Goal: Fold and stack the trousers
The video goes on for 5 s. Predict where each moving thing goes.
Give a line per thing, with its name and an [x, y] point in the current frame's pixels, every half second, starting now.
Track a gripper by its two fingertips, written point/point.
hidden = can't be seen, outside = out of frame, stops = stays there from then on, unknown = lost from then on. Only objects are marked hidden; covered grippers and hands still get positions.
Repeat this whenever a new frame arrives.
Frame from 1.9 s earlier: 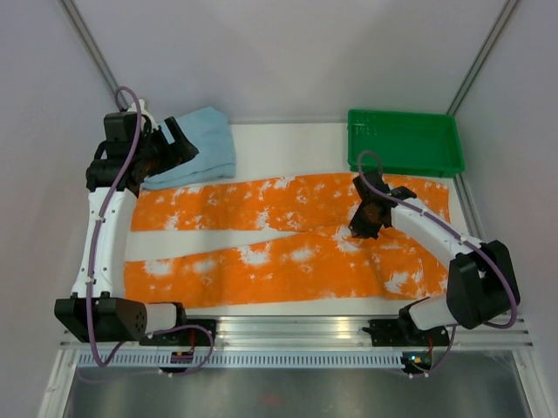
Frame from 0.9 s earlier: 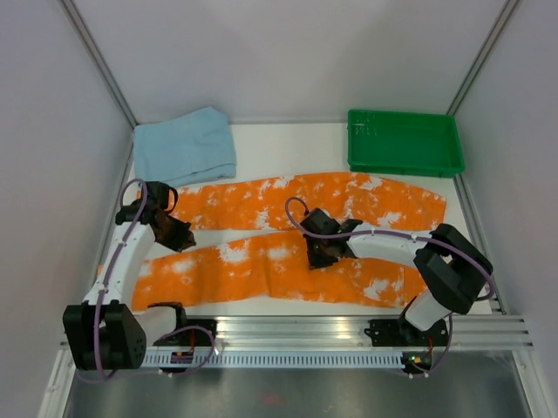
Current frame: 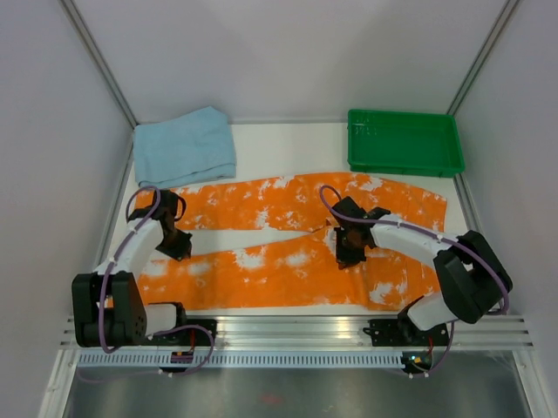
robot's left gripper: [188, 256]/[188, 256] [184, 209]/[184, 209] [181, 210]/[181, 210] [183, 218]/[183, 218] [179, 194]/[179, 194] [176, 207]/[176, 207] [159, 205]/[159, 205] [151, 188]/[158, 180] [158, 206]/[168, 195] [150, 187]/[158, 179] [157, 179]/[158, 178]
robot's right gripper: [339, 266]/[339, 266] [373, 196]/[373, 196] [416, 220]/[416, 220] [433, 214]/[433, 214] [425, 207]/[425, 207] [419, 187]/[428, 193] [423, 185]/[434, 193] [430, 181]/[446, 193] [440, 182]/[456, 195] [436, 183]/[453, 196] [435, 183]/[451, 196]

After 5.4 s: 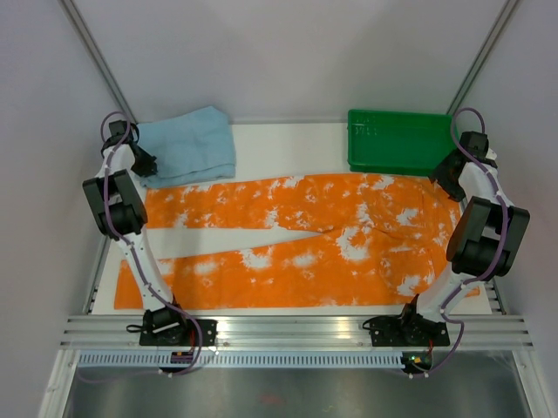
robot's left gripper: [155, 173]/[156, 172] [152, 170]/[153, 168] [146, 178]/[149, 174] [139, 201]/[148, 188] [145, 201]/[155, 188] [142, 203]/[157, 185] [143, 203]/[157, 187] [147, 203]/[155, 194] [146, 199]/[155, 191] [144, 195]/[154, 187] [150, 192]/[154, 189]
robot's right gripper: [434, 182]/[450, 197] [434, 183]/[451, 198] [431, 184]/[447, 198] [432, 182]/[452, 200] [433, 191]/[455, 208] [432, 184]/[456, 195] [434, 187]/[458, 196] [443, 189]/[444, 189] stops

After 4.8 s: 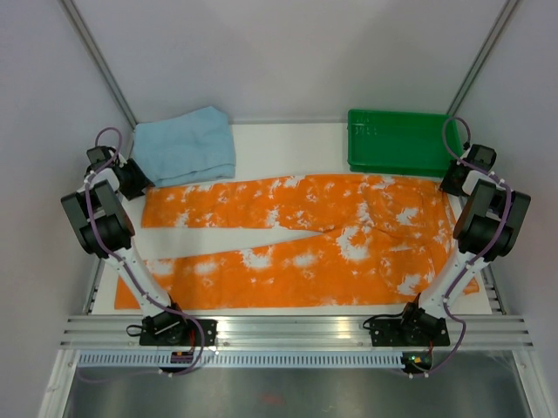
orange tie-dye trousers: [307, 243] [307, 242] [309, 241] [312, 238] [315, 234] [316, 229] [317, 223] [316, 230] [315, 241] [313, 245] [311, 248]
robot's left gripper: [145, 193]/[154, 185] [152, 191]/[152, 191] [149, 169]/[149, 169] [152, 171]/[152, 171] [131, 164]/[131, 164] [129, 156]/[129, 156] [124, 143]/[124, 143] [111, 170]/[111, 170] [129, 191]/[129, 191] [119, 203]/[119, 203] [126, 213]/[126, 213]
robot's right gripper: [442, 189]/[444, 190] [442, 189]/[443, 189] [449, 178]/[450, 179] [456, 171]/[457, 171] [468, 165]/[469, 165] [464, 161]/[466, 161] [463, 158]/[465, 158] [477, 162]/[478, 162] [475, 181]/[477, 181] [492, 188]/[493, 189] [486, 204]/[488, 205]

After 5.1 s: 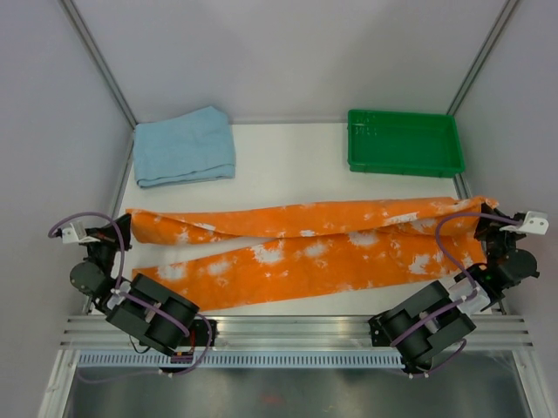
robot's left gripper: [127, 214]/[127, 214] [143, 202]/[143, 202] [161, 197]/[161, 197] [148, 198]/[148, 198] [135, 206]/[135, 206] [148, 220]/[148, 220] [143, 219]/[143, 219] [151, 242]/[151, 242] [119, 217]/[154, 229] [144, 187]/[165, 187] [244, 211]/[244, 211]
robot's right gripper: [486, 204]/[487, 204] [476, 197]/[478, 198] [497, 216]/[499, 217] [500, 218]/[502, 219] [501, 237]/[517, 254] [510, 193]/[539, 217] [483, 193]/[507, 214] [477, 192]/[499, 213] [471, 179]/[496, 195] [415, 162]/[415, 162] [378, 206]/[378, 206]

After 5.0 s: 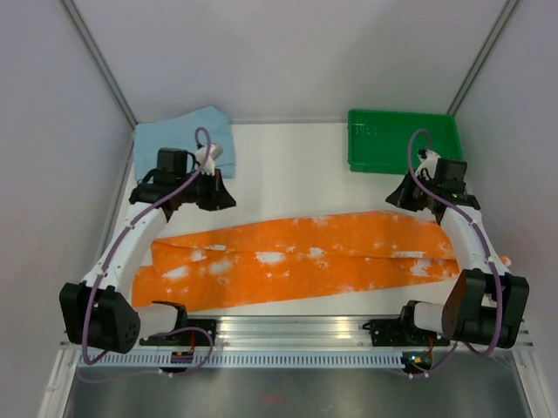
orange tie-dye trousers: [307, 259] [307, 259] [307, 259] [298, 246] [289, 233] [290, 232] [291, 232] [292, 230] [295, 219] [298, 208] [300, 204]
robot's left gripper: [235, 203]/[235, 203] [251, 259]/[251, 259] [241, 279]/[241, 279] [239, 253]/[239, 253] [220, 211]/[220, 211] [215, 229]/[215, 229] [201, 265]/[201, 265] [198, 264]/[198, 264] [192, 251]/[192, 251] [189, 215]/[189, 215] [188, 197]/[188, 197]
robot's right gripper: [386, 199]/[386, 199] [354, 251]/[354, 251] [358, 256]/[358, 256] [344, 235]/[344, 235] [337, 211]/[337, 211] [346, 212]/[346, 212] [398, 213]/[398, 213] [396, 238]/[396, 238] [403, 225]/[403, 225] [404, 220]/[404, 220] [403, 193]/[403, 193]

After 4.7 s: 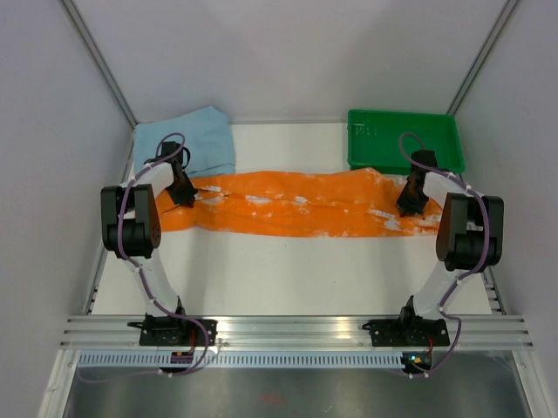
orange tie-dye trousers: [300, 204] [300, 204] [301, 205] [301, 205] [301, 205] [301, 205] [301, 205] [301, 205] [301, 205] [305, 202] [312, 197]
robot's left gripper: [191, 206]/[191, 206] [168, 171]/[182, 162] [174, 187]/[180, 169] [171, 191]/[175, 174] [172, 193]/[174, 185] [172, 183]/[172, 183] [173, 177]/[173, 177] [173, 178]/[173, 178] [169, 178]/[169, 178] [168, 174]/[168, 174] [161, 138]/[161, 138]
robot's right gripper: [403, 214]/[403, 214] [411, 168]/[411, 169] [437, 185]/[441, 189] [447, 186]/[450, 190] [453, 189]/[457, 194] [463, 194]/[471, 207] [447, 207]/[452, 224] [447, 217]/[452, 236] [453, 223]/[453, 223] [465, 194]/[465, 194] [464, 160]/[464, 160]

